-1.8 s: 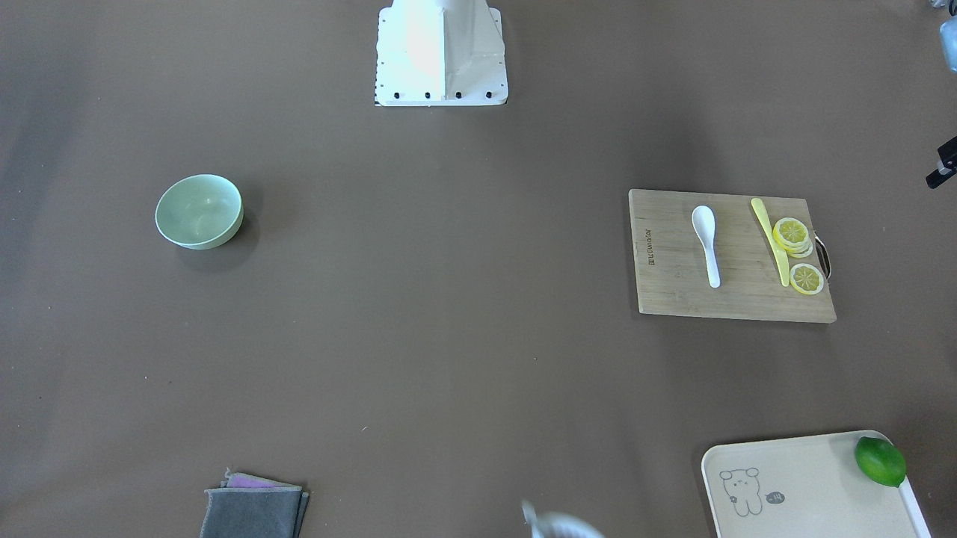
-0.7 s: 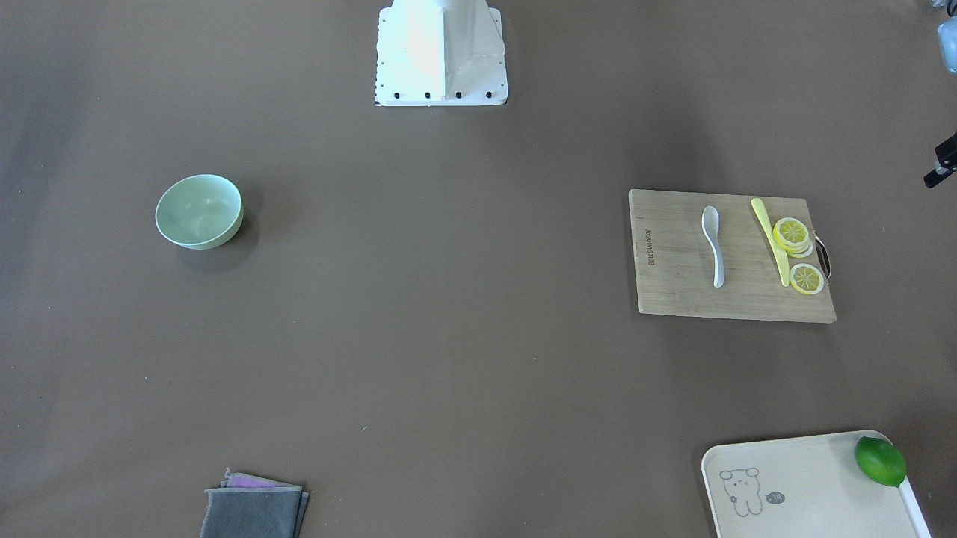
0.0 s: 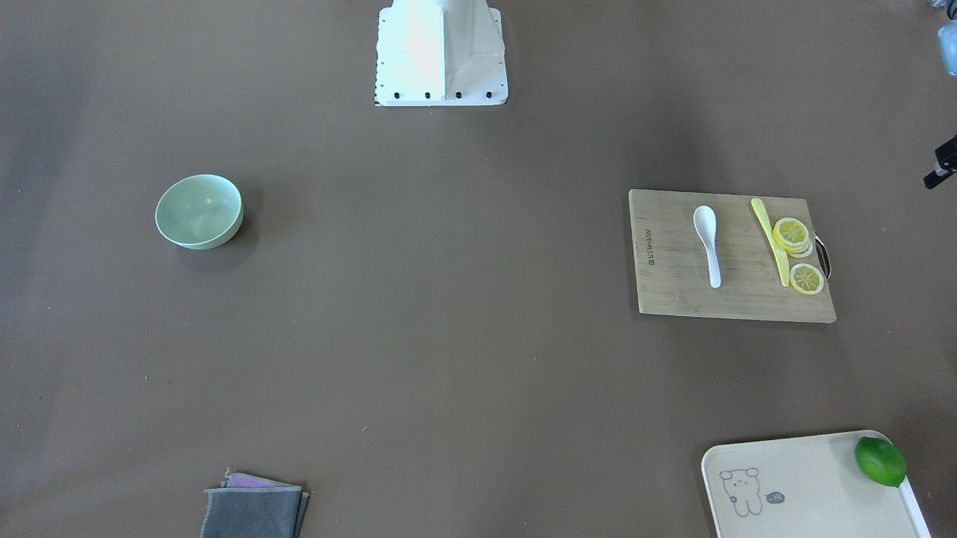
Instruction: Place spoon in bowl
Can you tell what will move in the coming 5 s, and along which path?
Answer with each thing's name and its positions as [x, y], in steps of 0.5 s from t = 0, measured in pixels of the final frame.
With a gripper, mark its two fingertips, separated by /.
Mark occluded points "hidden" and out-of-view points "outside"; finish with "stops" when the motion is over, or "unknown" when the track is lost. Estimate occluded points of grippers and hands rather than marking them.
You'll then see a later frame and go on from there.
pale green bowl: [199, 211] [199, 211] [199, 211] [199, 211] [199, 211] [199, 211] [200, 210] [202, 210] [221, 210] [270, 213] [331, 216]
robot's left gripper: outside/[929, 186] outside/[929, 186] outside/[930, 188] outside/[928, 186] [916, 205]/[863, 193] [825, 226]/[772, 218] [785, 234]/[733, 228] [782, 239]/[731, 235] [764, 251]/[714, 248] [728, 261]/[692, 260] [716, 262]/[700, 261]
robot's right gripper: outside outside outside outside outside [75, 221]/[17, 231] [158, 222]/[109, 230] [175, 219]/[146, 224] [175, 220]/[173, 221] [247, 223]/[245, 223] [329, 218]/[328, 218]

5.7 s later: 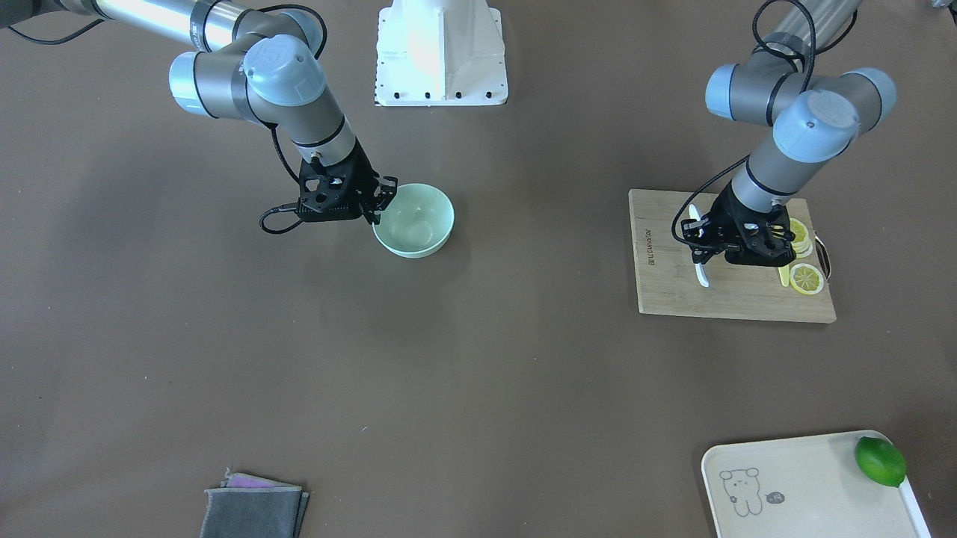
pale green bowl: [413, 220] [428, 212] [440, 209] stops
white ceramic spoon: [697, 242] [629, 234] [562, 224] [497, 212] [475, 220] [453, 227] [444, 230] stops
robot's left gripper: [699, 261]/[695, 261] [655, 259]/[652, 259] [561, 241]/[557, 241] [499, 230]/[496, 229] [451, 221]/[448, 221] [465, 227]/[436, 223] [593, 253]/[540, 241] [795, 257]/[739, 239] outside/[937, 202] outside outside
robot's right gripper: [377, 225]/[375, 225] [397, 219]/[395, 219] [408, 216]/[394, 218] [375, 207]/[325, 213] [317, 204]/[266, 210] [309, 185]/[258, 192] [258, 198]/[206, 204] [105, 220]/[44, 229] outside outside outside

